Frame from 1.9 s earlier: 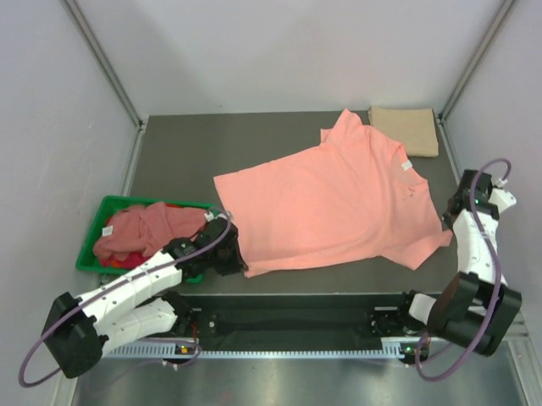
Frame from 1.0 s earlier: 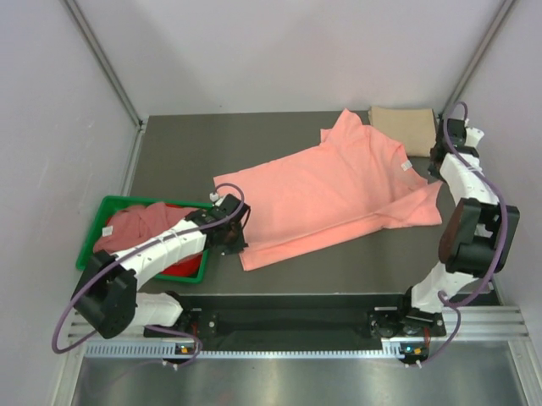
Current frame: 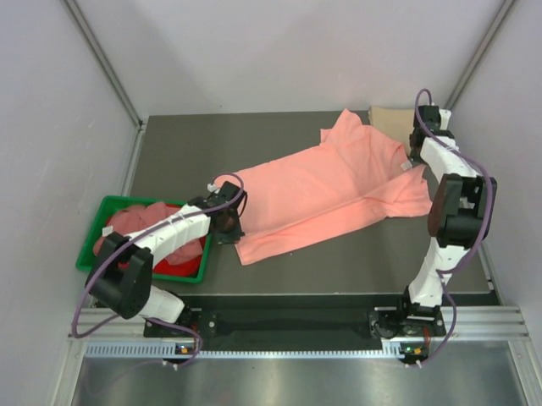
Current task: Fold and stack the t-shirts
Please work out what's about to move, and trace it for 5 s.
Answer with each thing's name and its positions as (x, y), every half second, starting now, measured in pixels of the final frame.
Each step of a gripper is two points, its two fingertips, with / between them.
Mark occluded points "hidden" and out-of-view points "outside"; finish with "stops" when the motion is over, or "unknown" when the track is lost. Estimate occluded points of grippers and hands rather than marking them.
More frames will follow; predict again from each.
robot's left gripper: (236, 241)/(236, 241) (233, 235)/(236, 234) (236, 227)/(241, 226) (244, 237)/(248, 236) (236, 249)/(240, 249) (254, 239)/(260, 239) (247, 258)/(249, 258) (241, 253)/(246, 253) (252, 258)/(260, 260) (252, 264)/(257, 266) (251, 262)/(251, 262)
robot's right gripper: (426, 162)/(426, 162) (422, 160)/(422, 160) (414, 157)/(414, 157) (407, 152)/(407, 152) (394, 150)/(395, 150) (390, 144)/(399, 145) (418, 191)/(429, 199) (415, 194)/(425, 204) (418, 204)/(428, 215) (425, 207)/(431, 213) (430, 210)/(430, 210)

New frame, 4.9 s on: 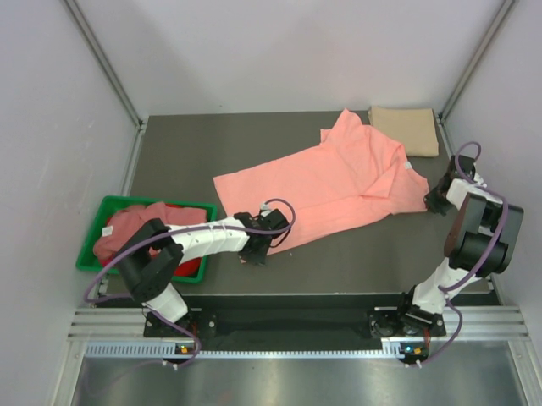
salmon pink t-shirt: (330, 190) (334, 191) (334, 191) (334, 191) (334, 191) (332, 193) (331, 195) (332, 199) stops
robot's left gripper: (252, 262)/(252, 262) (249, 270)/(249, 270) (252, 252)/(259, 255) (239, 252)/(244, 253) (242, 254)/(247, 254) (246, 257)/(246, 257) (241, 266)/(241, 266) (240, 264)/(244, 264) (251, 244)/(256, 244) (232, 249)/(237, 249) (230, 247)/(234, 247)
robot's right gripper: (430, 209)/(430, 209) (444, 216)/(444, 216) (441, 216)/(441, 216) (438, 215)/(438, 215) (436, 216)/(436, 216) (436, 217)/(436, 217) (438, 223)/(438, 223) (444, 220)/(449, 225) (400, 202)/(409, 209) (391, 210)/(400, 218) (390, 209)/(394, 213)

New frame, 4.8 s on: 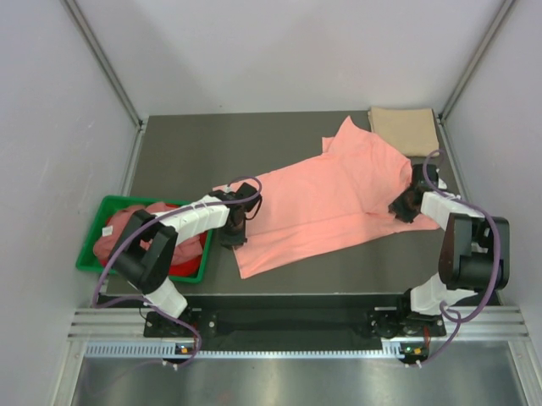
robot's left gripper: (230, 247)/(234, 247) (230, 247)/(234, 247) (234, 227)/(241, 227) (239, 235)/(247, 237) (235, 239)/(240, 241) (236, 241)/(236, 241) stops
robot's right gripper: (391, 211)/(395, 215) (390, 204)/(390, 205) (380, 187)/(380, 187) (375, 186)/(375, 186) (371, 187)/(371, 187) (374, 181)/(374, 181) (363, 177)/(363, 177) (358, 176)/(358, 176) (366, 167)/(374, 167) (400, 163)/(408, 164) (397, 169)/(403, 169)

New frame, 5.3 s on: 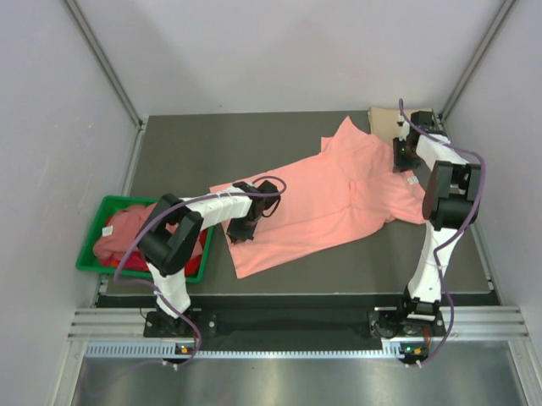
robot's left gripper: (233, 242)/(233, 242) (233, 242)/(233, 242) (233, 242)/(233, 242) (235, 217)/(245, 220) (259, 237)/(268, 240) (254, 246)/(263, 249) (252, 248)/(261, 250) (242, 253)/(254, 255) (302, 198)/(314, 200) (340, 197)/(349, 198) (349, 195)/(357, 197)
robot's right gripper: (394, 171)/(399, 171) (392, 165)/(392, 165) (386, 159)/(386, 158) (399, 166)/(411, 170) (425, 210)/(435, 220) (421, 210)/(430, 220) (432, 218)/(432, 218) (433, 216)/(437, 218) (417, 179)/(425, 183) (400, 170)/(407, 171) (397, 170)/(404, 171)

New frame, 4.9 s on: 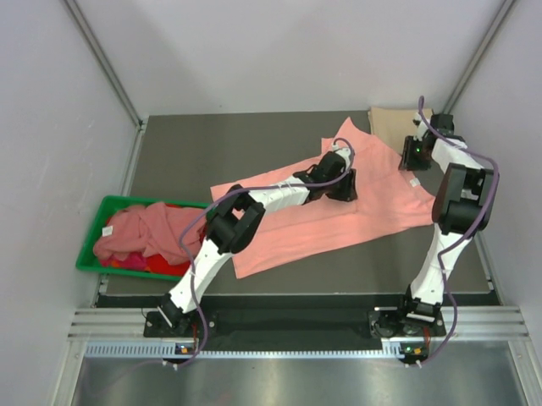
robot's left gripper: (348, 195)/(357, 197) (355, 196)/(355, 196) (357, 196)/(357, 196) (353, 189)/(359, 190) (358, 195)/(358, 195) (357, 195)/(357, 195) (355, 190)/(355, 190) (351, 187)/(351, 187) (348, 190)/(348, 190) (343, 183)/(343, 183) (341, 182)/(341, 182)
robot's right gripper: (398, 168)/(405, 169) (397, 172)/(398, 172) (397, 172)/(400, 173) (393, 171)/(398, 172) (396, 172)/(397, 172) (398, 166)/(398, 166) (397, 163)/(397, 163) (394, 159)/(394, 159) (385, 151)/(385, 151) (380, 150)/(380, 150) (379, 149)/(380, 149)

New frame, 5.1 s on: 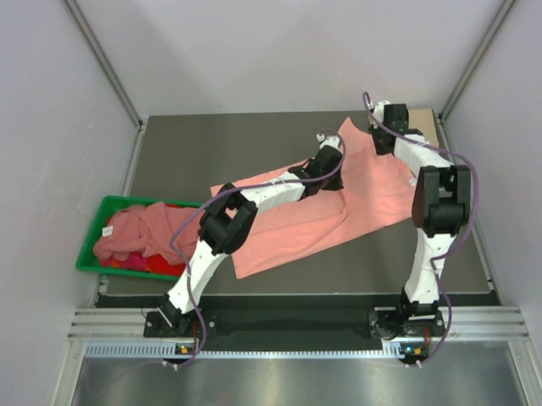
salmon pink t-shirt: (327, 200) (327, 200) (327, 200) (327, 200) (329, 201) (339, 210) (353, 222) stops
robot's left gripper: (340, 182)/(341, 182) (317, 188)/(322, 188) (273, 225)/(279, 226) (249, 250)/(254, 250) (245, 254)/(250, 253) (241, 267)/(247, 266) (241, 277)/(247, 277) (248, 241)/(255, 241) (241, 187)/(248, 186) (243, 183)/(250, 183) (243, 183)/(250, 182)
robot's right gripper: (379, 149)/(381, 148) (400, 171)/(410, 174) (424, 203)/(430, 208) (431, 207)/(436, 210) (438, 208)/(438, 208) (450, 221)/(450, 221) (472, 253)/(472, 253) (468, 244)/(474, 250) (417, 143)/(426, 146) (395, 135)/(403, 136) (379, 132)/(387, 131)

